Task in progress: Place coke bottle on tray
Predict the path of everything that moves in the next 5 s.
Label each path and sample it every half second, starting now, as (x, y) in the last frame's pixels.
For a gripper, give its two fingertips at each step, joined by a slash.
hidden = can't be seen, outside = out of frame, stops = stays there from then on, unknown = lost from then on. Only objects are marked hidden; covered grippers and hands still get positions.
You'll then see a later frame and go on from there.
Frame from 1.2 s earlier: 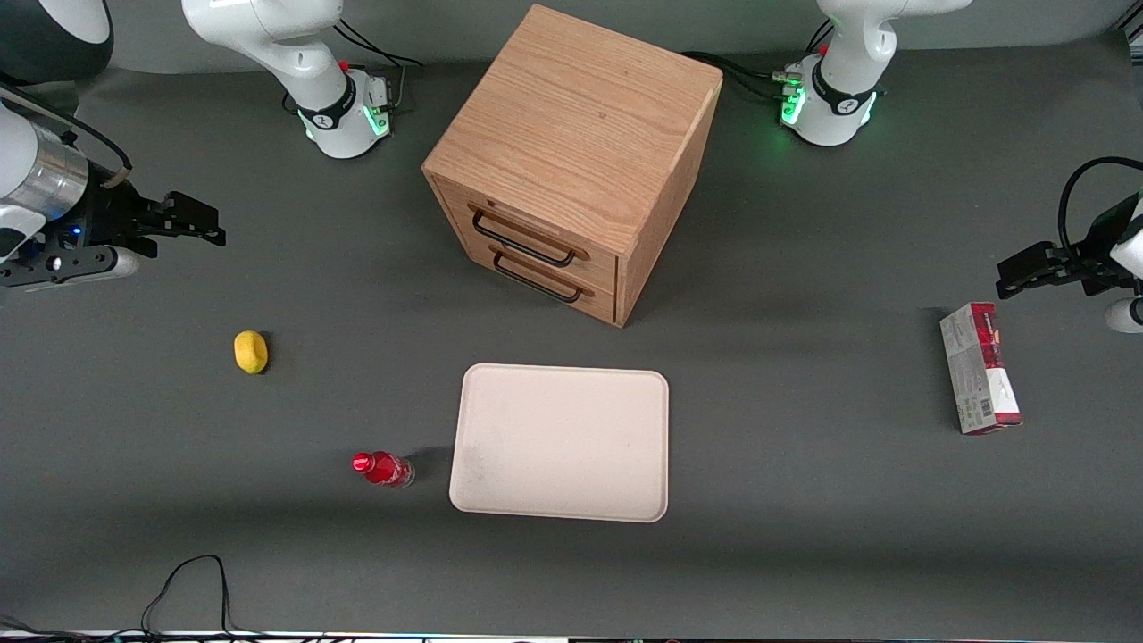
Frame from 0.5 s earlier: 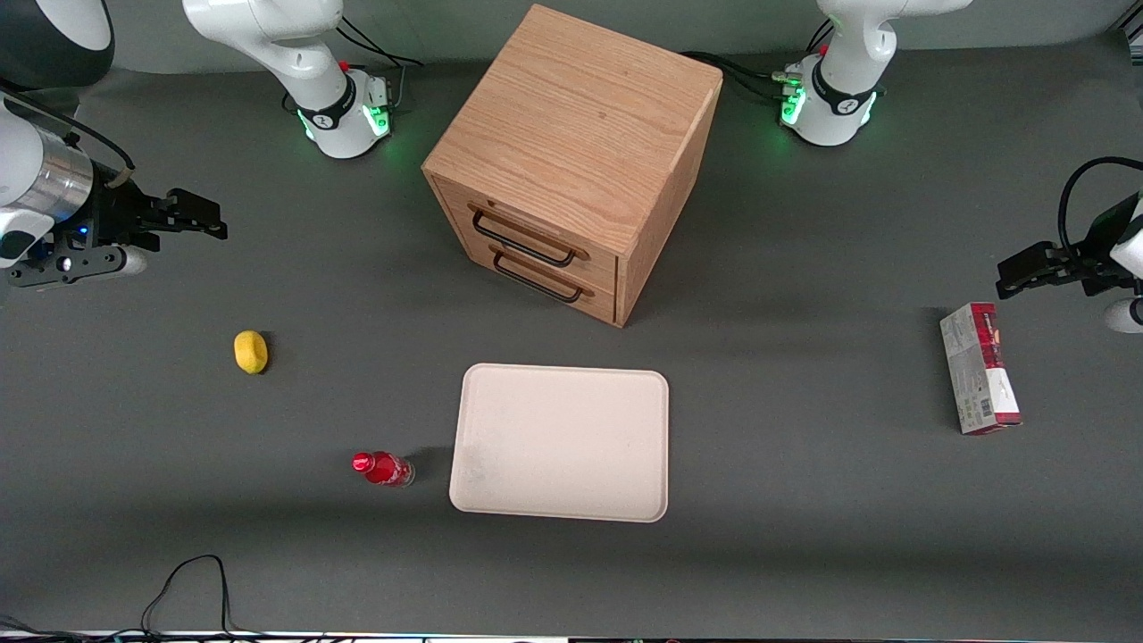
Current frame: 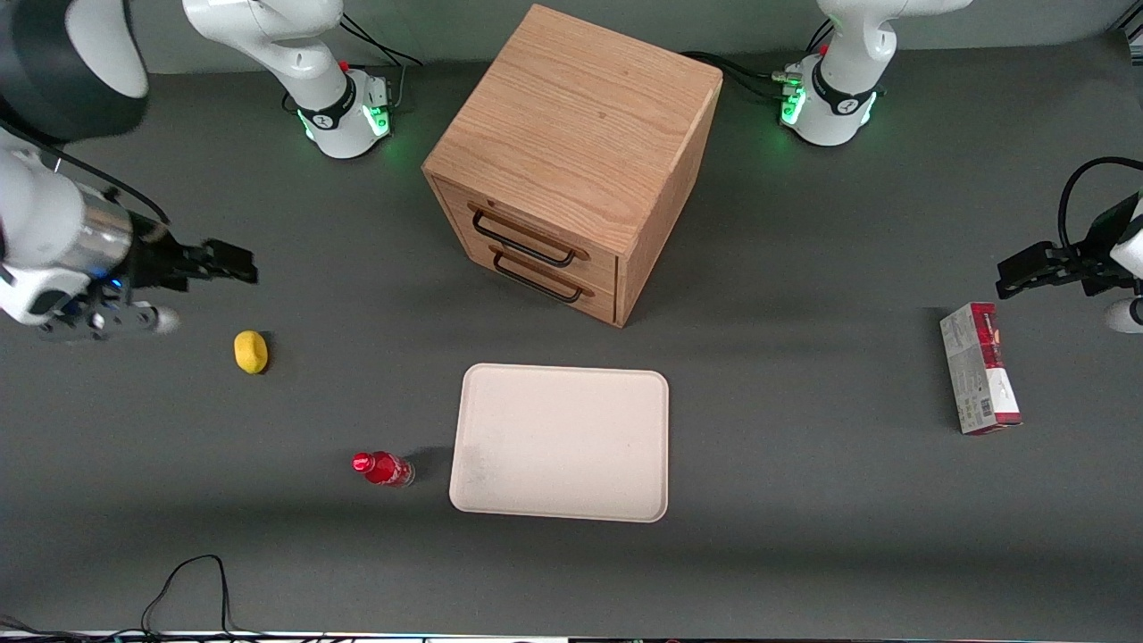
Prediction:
red coke bottle: (384, 470) (384, 470) (384, 470) (384, 470) (384, 470) (384, 470) (384, 470) (384, 470) (349, 434) (313, 399) (261, 323)
gripper: (193, 286)/(257, 279) (292, 368)/(355, 369) (291, 372)/(355, 374) (294, 391)/(356, 395) (330, 446)/(388, 449) (337, 456)/(393, 459) (338, 459)/(394, 462) (347, 461)/(386, 463) (355, 462)/(374, 464) (308, 420)/(328, 422) (217, 312)/(241, 310)

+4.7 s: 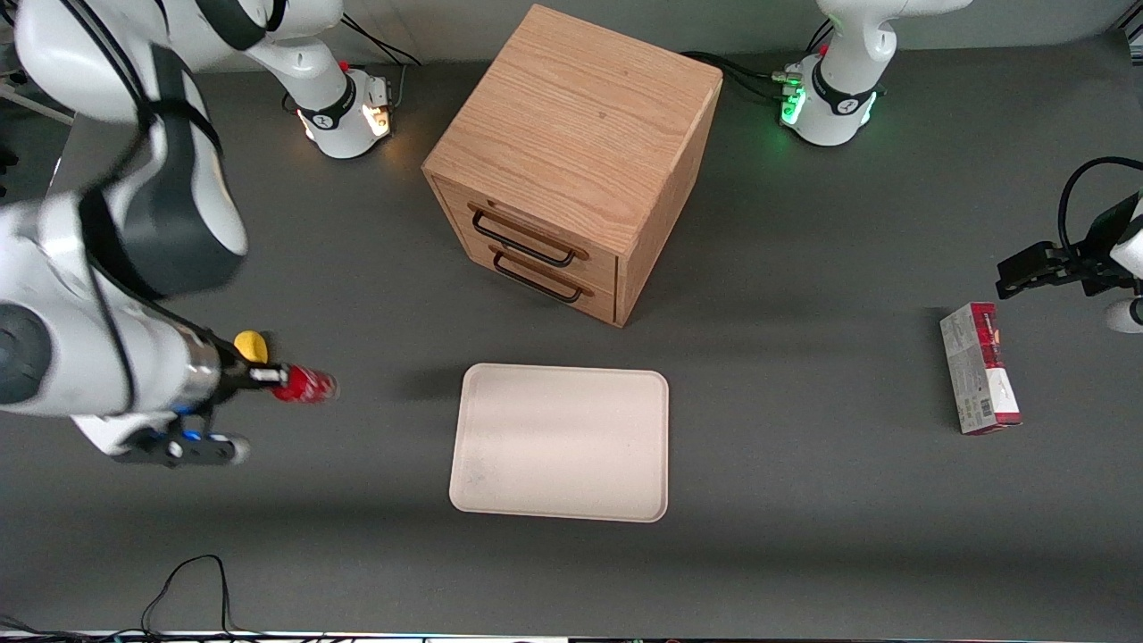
red coke bottle: (298, 384) (238, 284) (239, 271) (340, 349) (432, 425) (446, 446) (460, 467) stops
gripper: (259, 374)/(281, 375) (188, 270)/(211, 267) (185, 242)/(208, 239) (291, 340)/(313, 340) (413, 409)/(432, 413) (426, 443)/(443, 449) (441, 455)/(457, 462) (436, 455)/(463, 466) (423, 450)/(473, 471) (361, 419)/(417, 437) (233, 312)/(295, 312)

